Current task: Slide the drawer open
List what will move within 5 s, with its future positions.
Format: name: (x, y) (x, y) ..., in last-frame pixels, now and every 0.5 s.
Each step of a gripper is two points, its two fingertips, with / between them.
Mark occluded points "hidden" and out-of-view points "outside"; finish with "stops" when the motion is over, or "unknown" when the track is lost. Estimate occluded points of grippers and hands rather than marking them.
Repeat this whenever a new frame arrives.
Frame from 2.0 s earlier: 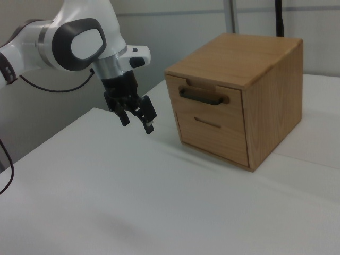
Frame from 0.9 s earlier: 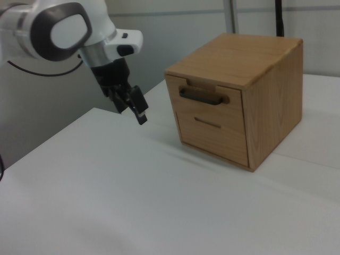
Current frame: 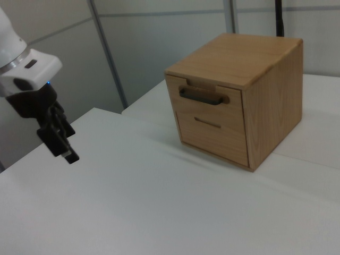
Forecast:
wooden drawer with black handle: (225, 89) (225, 89) (225, 89) (225, 89) (225, 89) (225, 89) (225, 89) (224, 90) (224, 90) (217, 96) (203, 107)
gripper: (75, 160)/(72, 136) (81, 165)/(94, 135) (108, 149)/(128, 119) (151, 131)/(165, 102) (176, 114)/(186, 87) (194, 114)/(199, 88) (197, 122)/(202, 98) (201, 115)/(203, 98) (201, 105)/(202, 100) (195, 111)/(196, 105) (178, 128)/(180, 123)

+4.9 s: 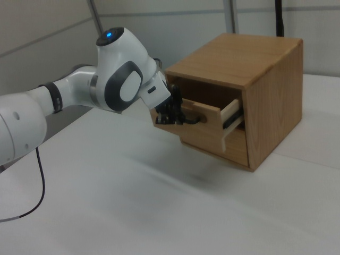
wooden drawer with black handle: (207, 104) (189, 117) (181, 124) stops
gripper: (181, 124)/(183, 119) (163, 142)/(166, 137) (146, 154)/(149, 150) (154, 139)/(162, 128) (154, 123)/(160, 99) (152, 116)/(143, 99) (147, 121)/(126, 113) (155, 125)/(132, 122) (156, 126)/(132, 123) (159, 125)/(134, 123) (167, 129)/(142, 126)

